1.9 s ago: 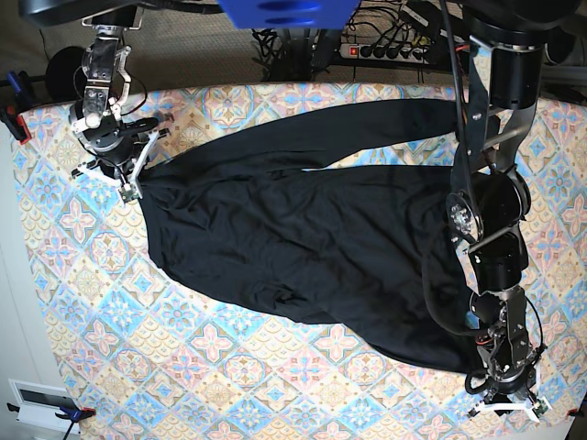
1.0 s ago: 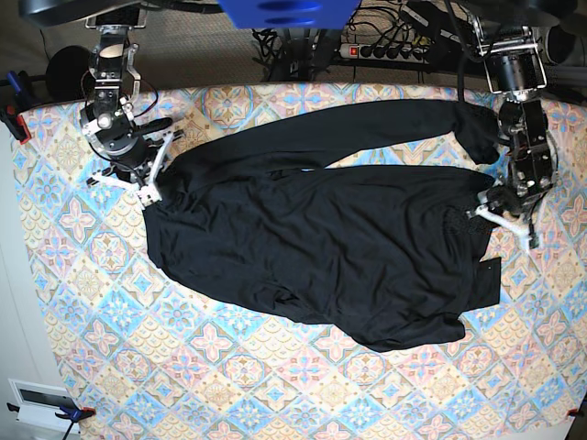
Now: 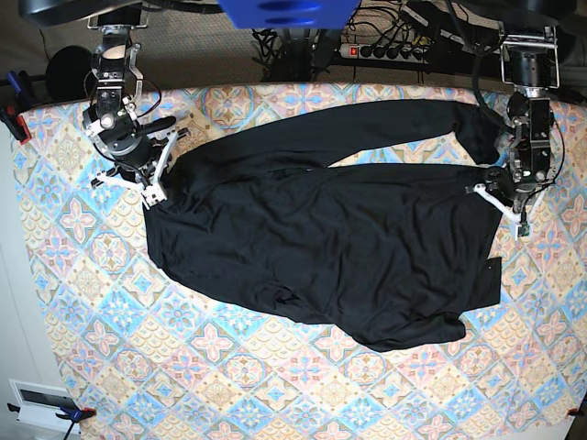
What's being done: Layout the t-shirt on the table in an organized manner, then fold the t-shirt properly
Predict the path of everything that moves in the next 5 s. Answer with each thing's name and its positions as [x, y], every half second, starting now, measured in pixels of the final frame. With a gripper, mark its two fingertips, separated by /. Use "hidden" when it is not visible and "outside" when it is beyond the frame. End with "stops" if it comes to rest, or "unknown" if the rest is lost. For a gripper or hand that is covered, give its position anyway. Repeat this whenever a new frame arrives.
black long-sleeved t-shirt: [337, 226] [339, 224] [339, 222] [338, 222] [338, 222] [338, 222] [340, 221] [345, 219] stops
robot's left gripper: [502, 199]/[494, 199] [510, 186]/[509, 186] [507, 182]/[498, 182] [505, 181]/[496, 181] [509, 185]/[497, 187] [479, 190]/[464, 191] [485, 189]/[484, 189] [519, 199]/[519, 199] [520, 199]/[519, 200] [529, 223]/[528, 223] [565, 227]/[560, 229]
robot's right gripper: [154, 180]/[153, 181] [153, 181]/[152, 182] [150, 180]/[148, 181] [143, 164]/[134, 168] [141, 165]/[131, 169] [141, 164]/[131, 169] [141, 165]/[131, 169] [141, 164]/[131, 168] [184, 167]/[174, 173] [202, 180]/[194, 186] [200, 181]/[191, 187]

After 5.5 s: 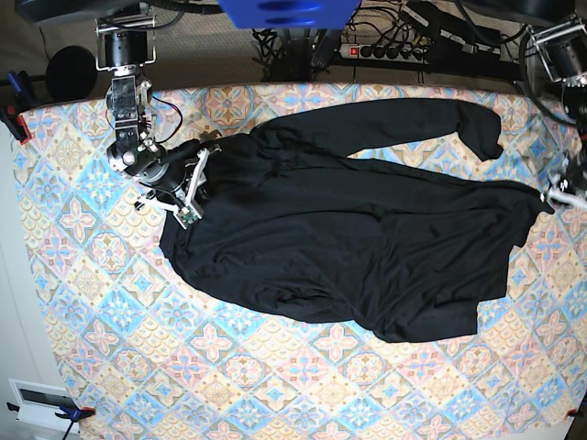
robot's left gripper: [560, 202]/[551, 206] [529, 180]/[521, 184] [508, 197]/[499, 201] [502, 195]/[494, 199] [478, 200]/[476, 201] [451, 164]/[450, 164] [507, 170]/[506, 170] [507, 164]/[489, 171] [493, 173]/[476, 181] [486, 189]/[470, 198] [481, 181]/[471, 187]
robot's right gripper: [200, 181]/[192, 187] [195, 181]/[187, 187] [191, 181]/[182, 187] [191, 181]/[182, 187] [191, 181]/[182, 187] [186, 180]/[177, 186] [187, 173]/[178, 180] stops

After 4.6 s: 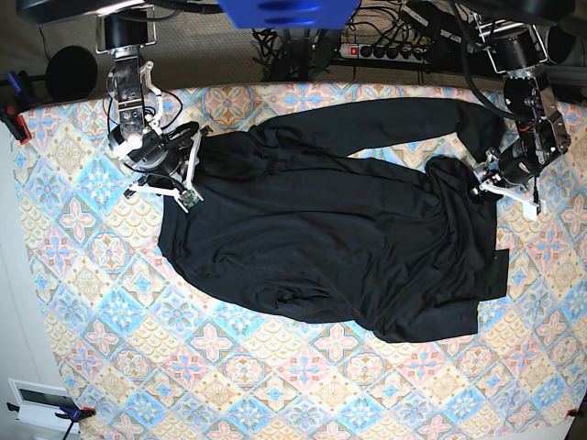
black long-sleeved t-shirt: [344, 223] [345, 222] [347, 221] [351, 217] [352, 214] [352, 214] [350, 214] [350, 215] [347, 227] [335, 239] [336, 240]
robot's left gripper: [486, 188]/[470, 198] [480, 181]/[472, 186] [505, 175]/[504, 175] [539, 169]/[538, 169] [541, 164]/[540, 165] [535, 163]/[534, 164] [534, 162]/[532, 163] [528, 161]/[527, 162] [527, 162]/[526, 162] [507, 177]/[506, 178] [509, 179]/[508, 179]
robot's right gripper: [186, 173]/[177, 179] [186, 173]/[177, 179] [186, 173]/[177, 179] [188, 170]/[179, 176] [185, 184]/[175, 190] [176, 250]/[162, 259] [178, 254]/[163, 263] [182, 254]/[180, 255] [145, 323]/[145, 324] [125, 362]/[120, 362] [131, 307]/[119, 312]

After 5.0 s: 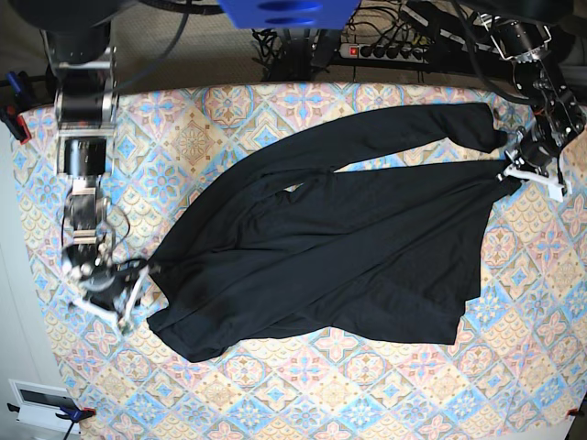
black long-sleeved t-shirt: [336, 240] [336, 240] [336, 240] [336, 240] [336, 240] [336, 240] [335, 240] [322, 237] [304, 234] stops
robot's left gripper: [509, 179]/[508, 180] [509, 183]/[508, 184] [512, 180]/[505, 185] [515, 178]/[503, 186] [515, 178]/[503, 186] [515, 178]/[503, 186] [515, 178]/[503, 186] [509, 159]/[498, 167] [491, 150]/[480, 156] [456, 140]/[443, 144] [449, 132]/[435, 135]
robot's right gripper: [133, 297]/[121, 302] [149, 262]/[137, 267] [167, 249]/[149, 254] [175, 244]/[158, 247] [155, 240]/[138, 241] [174, 238]/[156, 239] [182, 240]/[172, 240] [138, 211]/[138, 211] [119, 197]/[119, 197] stops

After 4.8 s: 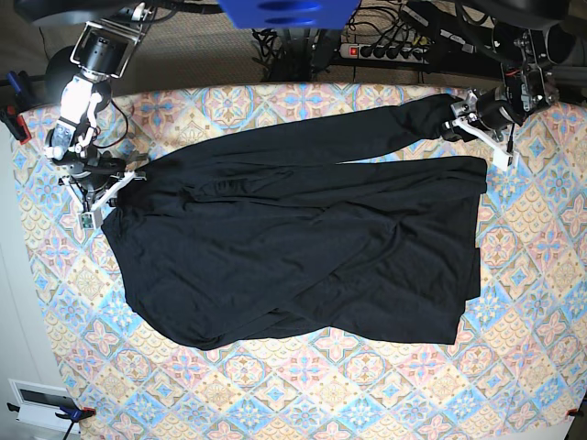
black long-sleeved t-shirt: [302, 233] [302, 233] [302, 233] [294, 250] [293, 247] [293, 247] [293, 246] [293, 243] [295, 231] [299, 217] [306, 220]
robot's left gripper: [456, 132]/[443, 136] [434, 132]/[433, 132] [444, 160]/[443, 160] [483, 253]/[482, 253] [464, 202]/[463, 202] [482, 181]/[462, 189] [483, 174]/[462, 181] [448, 164]/[442, 166] [482, 164]/[479, 165] [515, 146]/[513, 147] [506, 184]/[504, 186]
robot's right gripper: [121, 197]/[121, 197] [121, 197]/[121, 197] [113, 193]/[112, 193] [113, 193]/[113, 193] [113, 192]/[113, 192] [113, 192]/[113, 192] [113, 192]/[113, 192] [113, 193]/[112, 193] [114, 185]/[113, 185] [108, 163]/[107, 163] [106, 166]/[105, 166]

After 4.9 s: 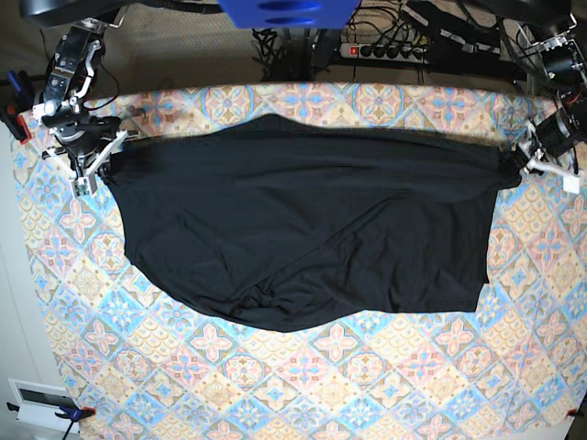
black long-sleeved t-shirt: [305, 218] [306, 227] [307, 236] [307, 241] stops
robot's left gripper: [506, 176]/[504, 177] [510, 211]/[508, 212] [500, 221]/[498, 223] [497, 217]/[496, 219] [487, 222]/[483, 226] [517, 213]/[509, 224] [495, 190]/[487, 201] [479, 208]/[472, 220] [462, 219]/[461, 221] [476, 228]/[474, 230] [475, 227]/[474, 229]
robot's right gripper: [105, 166]/[104, 167] [106, 189]/[105, 189] [111, 179]/[110, 179] [115, 204]/[115, 204] [123, 199]/[116, 199] [122, 197]/[110, 198] [147, 193]/[135, 196] [147, 197]/[135, 200] [147, 188]/[135, 192] [154, 165]/[135, 170] [178, 195]/[153, 198]

